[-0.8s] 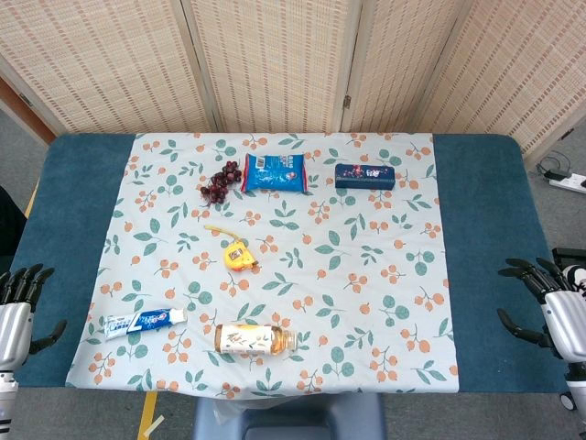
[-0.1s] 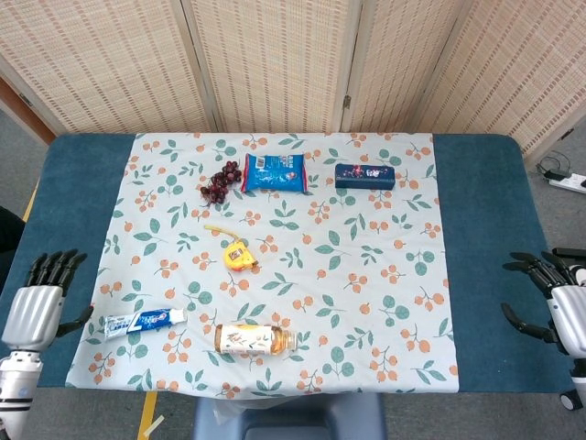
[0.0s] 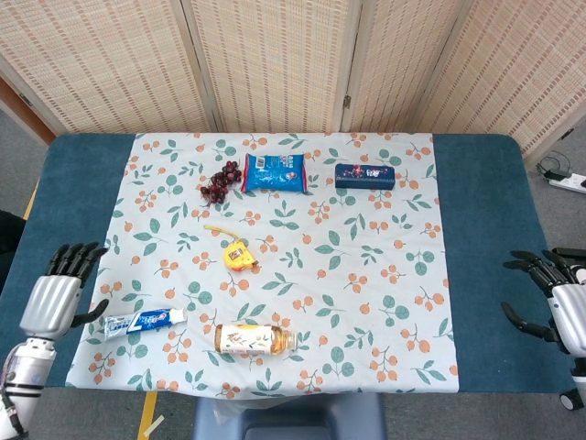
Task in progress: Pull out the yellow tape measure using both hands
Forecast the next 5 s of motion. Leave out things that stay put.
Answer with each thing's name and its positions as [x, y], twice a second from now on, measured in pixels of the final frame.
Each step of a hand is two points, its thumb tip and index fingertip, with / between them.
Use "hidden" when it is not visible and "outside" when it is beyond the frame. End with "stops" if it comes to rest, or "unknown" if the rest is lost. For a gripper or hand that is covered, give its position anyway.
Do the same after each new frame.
yellow tape measure: [238, 256] [238, 256] [238, 256] [239, 257] [236, 260] [233, 263] [233, 264] [234, 264] [239, 260] [251, 255] [274, 257]
left robot hand: [107, 301]/[107, 248] [175, 283]/[196, 243] [210, 277]/[238, 243] [220, 276]/[246, 244] [220, 277]/[244, 246] [220, 277]/[240, 246] [222, 277]/[239, 247] [225, 278]/[238, 250] [231, 274]/[241, 245] [244, 272]/[254, 238] [267, 274]/[277, 239]
right robot hand: [503, 303]/[504, 265] [504, 303]/[505, 263] [504, 301]/[505, 262] [506, 301]/[506, 263] [506, 301]/[507, 264] [507, 302]/[508, 264] [509, 303]/[510, 265] [507, 303]/[508, 266] [483, 299]/[482, 264] [412, 280]/[407, 254] [342, 262]/[334, 239]

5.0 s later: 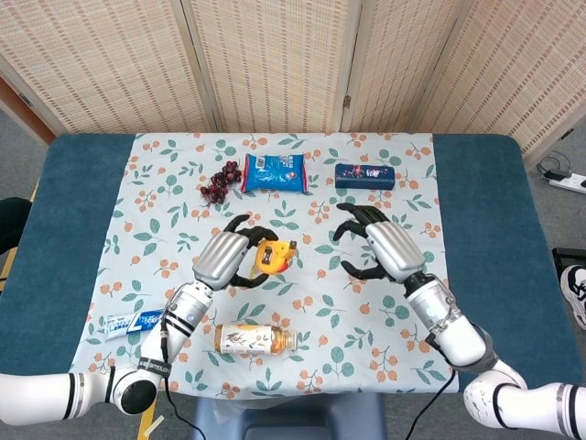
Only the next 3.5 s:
yellow tape measure: [274, 257] [291, 265] [294, 264] [290, 263] [286, 264] [273, 262] [254, 262] [239, 262]
left robot hand: [267, 274]/[277, 239] [283, 282]/[294, 247] [286, 281]/[298, 246] [282, 280]/[294, 245] [278, 280]/[290, 245] [265, 278]/[276, 245] [246, 277]/[256, 246] [232, 277]/[241, 247]
right robot hand: [342, 262]/[334, 239] [317, 265]/[309, 243] [316, 267]/[309, 249] [319, 265]/[319, 256] [321, 264]/[324, 258] [333, 264]/[335, 258] [357, 263]/[360, 257] [380, 261]/[385, 256]

